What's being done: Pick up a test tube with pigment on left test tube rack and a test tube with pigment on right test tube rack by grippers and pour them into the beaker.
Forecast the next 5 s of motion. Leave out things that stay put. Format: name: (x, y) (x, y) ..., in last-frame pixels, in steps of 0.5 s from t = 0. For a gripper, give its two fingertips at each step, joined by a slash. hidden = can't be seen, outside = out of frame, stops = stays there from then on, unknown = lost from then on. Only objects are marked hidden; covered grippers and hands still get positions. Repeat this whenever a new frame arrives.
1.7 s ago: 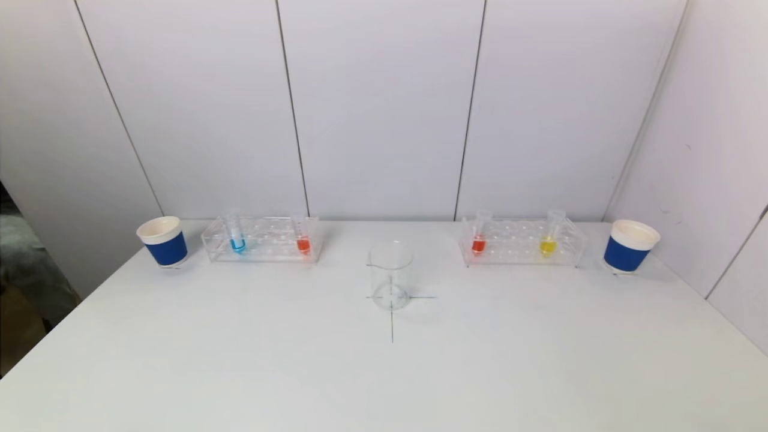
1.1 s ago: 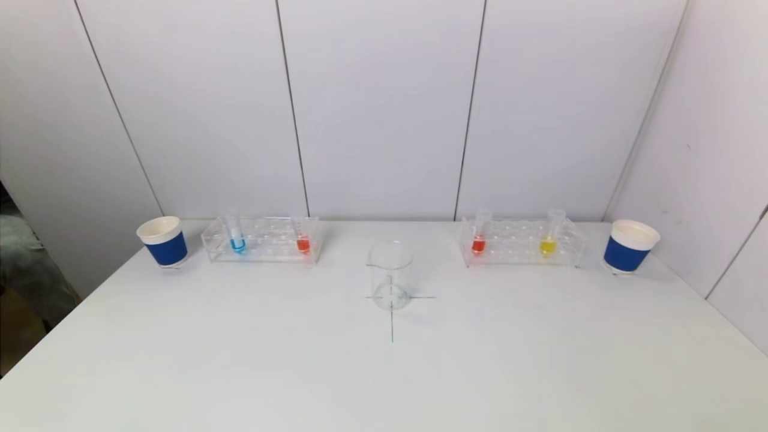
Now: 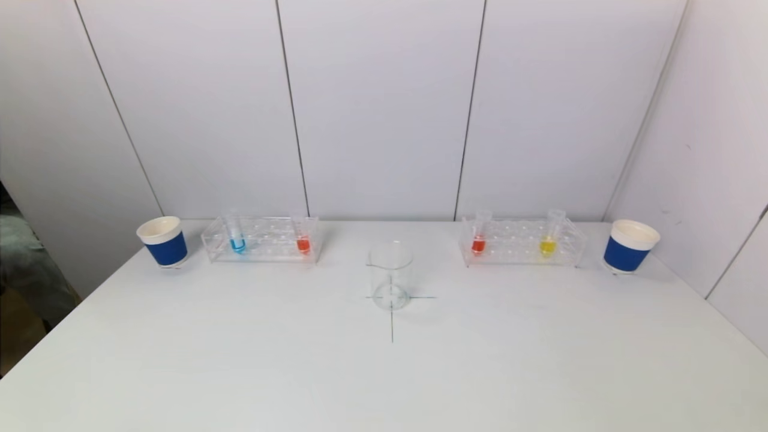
robot's right gripper: outside outside outside (627, 144)/(685, 138) (552, 176)/(603, 168) (508, 198)/(557, 190) (484, 213)/(531, 207) (475, 211)/(521, 207) (468, 214)/(512, 209) stops

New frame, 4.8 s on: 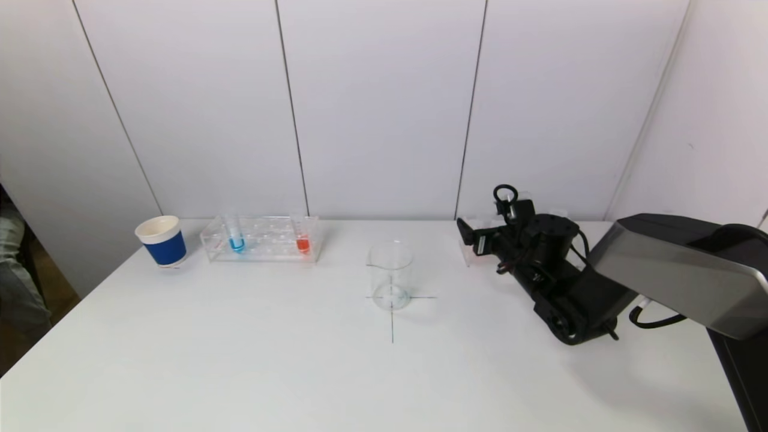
test tube with red pigment: (480, 234) (480, 234) (480, 234) (480, 234) (480, 234) (480, 234) (480, 234) (481, 233) (481, 233) (485, 223) (494, 205)
robot's right gripper: (464, 216)/(508, 212) (464, 217)/(508, 213) (465, 216)/(508, 213) (464, 216)/(507, 213) (462, 217)/(506, 213) (462, 216)/(506, 213) (473, 214)/(497, 212) (480, 213)/(491, 212) (480, 212)/(491, 212) (483, 203)/(495, 202) (491, 186)/(503, 185)

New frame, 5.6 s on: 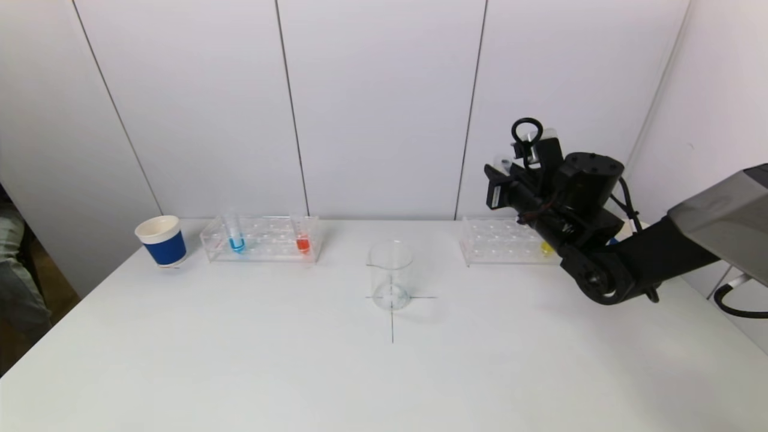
test tube with red pigment: (498, 182) (495, 171) (474, 169) (453, 171) (438, 173) (426, 175) (420, 177) (415, 182) (412, 190) (413, 200) (415, 208)
robot's right gripper: (494, 161)/(507, 159) (488, 146)/(502, 140) (459, 150)/(472, 141) (437, 160)/(448, 149) (422, 162)/(431, 150) (412, 167)/(421, 155) (404, 171)/(413, 158) (398, 178)/(406, 165) (396, 184)/(403, 171) (398, 200)/(405, 187) (401, 208)/(406, 195)

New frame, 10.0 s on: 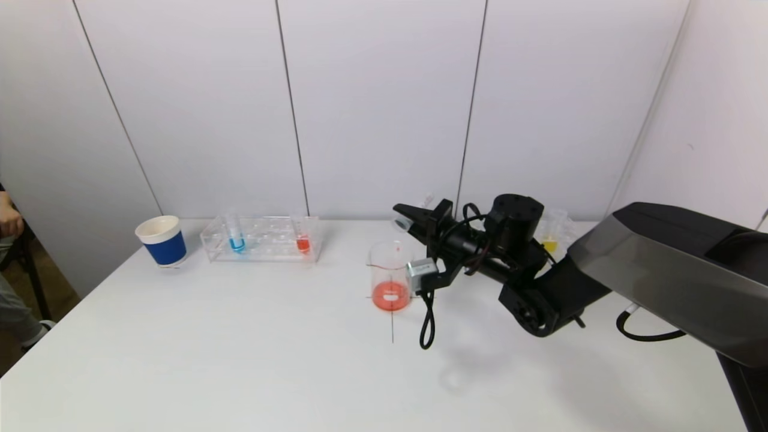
test tube with red pigment: (414, 215) (413, 215) (416, 206) (426, 193) (436, 179) (468, 146) (532, 123) (600, 118) (660, 121) (669, 151) (653, 183)
robot's right gripper: (399, 213)/(399, 203) (398, 214)/(398, 204) (401, 206)/(402, 195) (391, 194)/(398, 180) (408, 164)/(420, 153) (454, 112)/(470, 106) (523, 100)/(540, 97) (605, 84)/(624, 85) (661, 96)/(679, 98) (670, 128)/(687, 131) (653, 162)/(668, 165)

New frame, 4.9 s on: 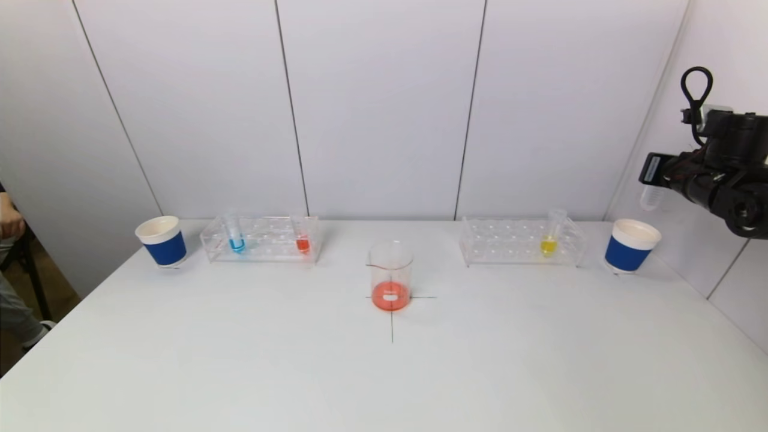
test tube with red pigment: (655, 180) (640, 205) (638, 222) (638, 223) (637, 224) (635, 227) (626, 240) stops
robot's right gripper: (655, 158)/(671, 160) (642, 183)/(656, 186) (642, 200)/(657, 202) (642, 203)/(657, 206) (642, 204)/(657, 206) (636, 202)/(663, 208) (623, 199)/(678, 210) (609, 170)/(667, 180) (603, 174)/(668, 182) (685, 176)/(766, 188) outside

